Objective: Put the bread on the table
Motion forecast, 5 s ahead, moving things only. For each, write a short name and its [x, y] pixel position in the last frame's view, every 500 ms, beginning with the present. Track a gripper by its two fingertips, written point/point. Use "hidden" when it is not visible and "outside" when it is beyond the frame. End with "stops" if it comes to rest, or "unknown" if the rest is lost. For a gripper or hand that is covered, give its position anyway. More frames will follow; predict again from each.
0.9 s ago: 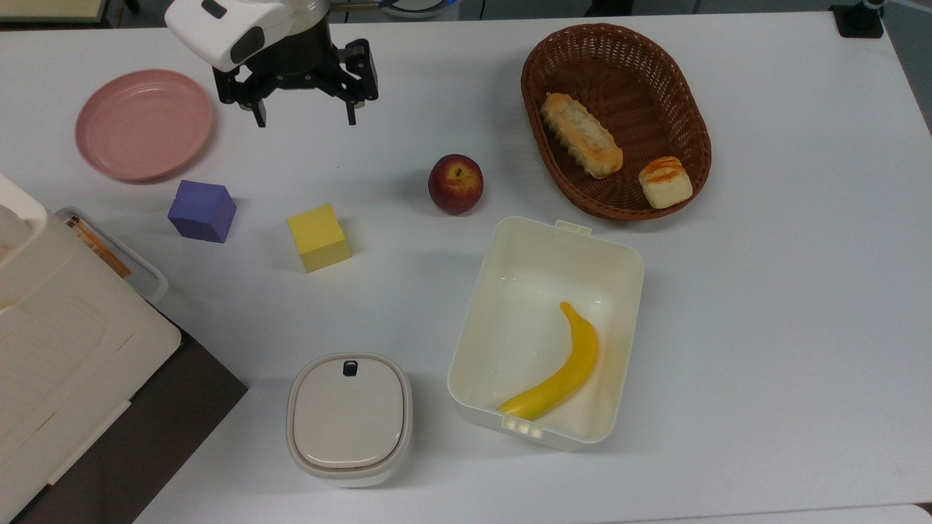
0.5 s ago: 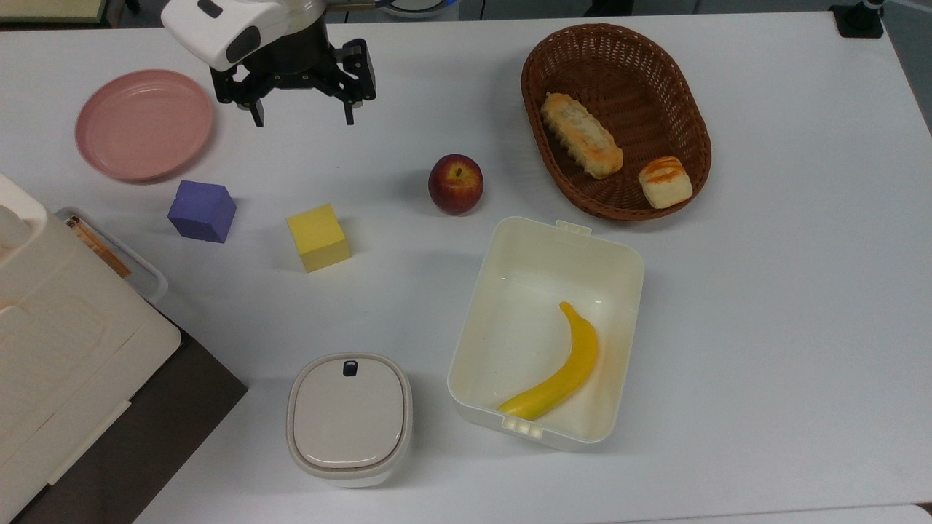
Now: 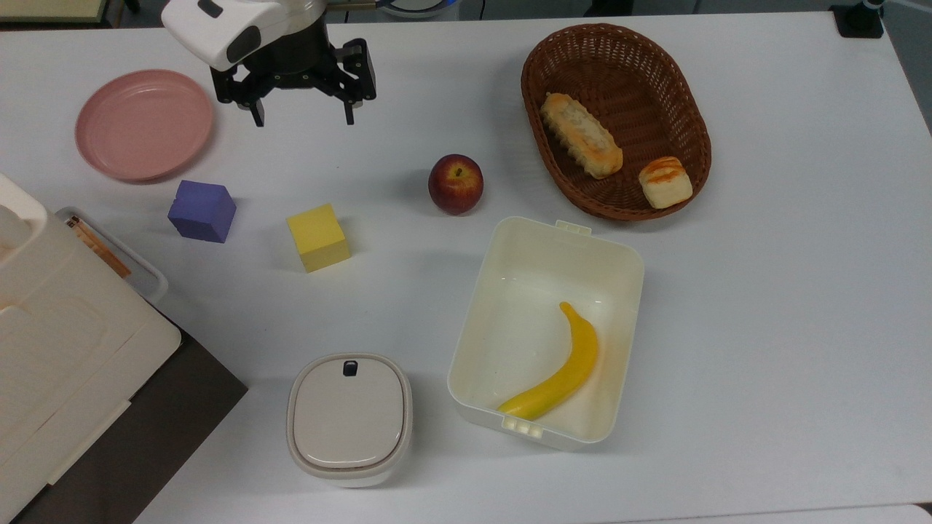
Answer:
small square bread roll: [666, 182] [666, 182] [666, 182] [666, 182] [666, 182] [666, 182] [666, 182] [664, 185] [657, 179] [558, 132] [443, 124]
gripper: [266, 124]/[348, 121] [267, 124]/[349, 121] [280, 120]/[361, 116] [339, 126]/[416, 115] [452, 111]/[521, 89] [558, 107]/[624, 88] [623, 153]/[687, 143] [636, 183]/[691, 177] [654, 179]/[671, 177] [570, 109]/[578, 109] [422, 108]/[431, 107]

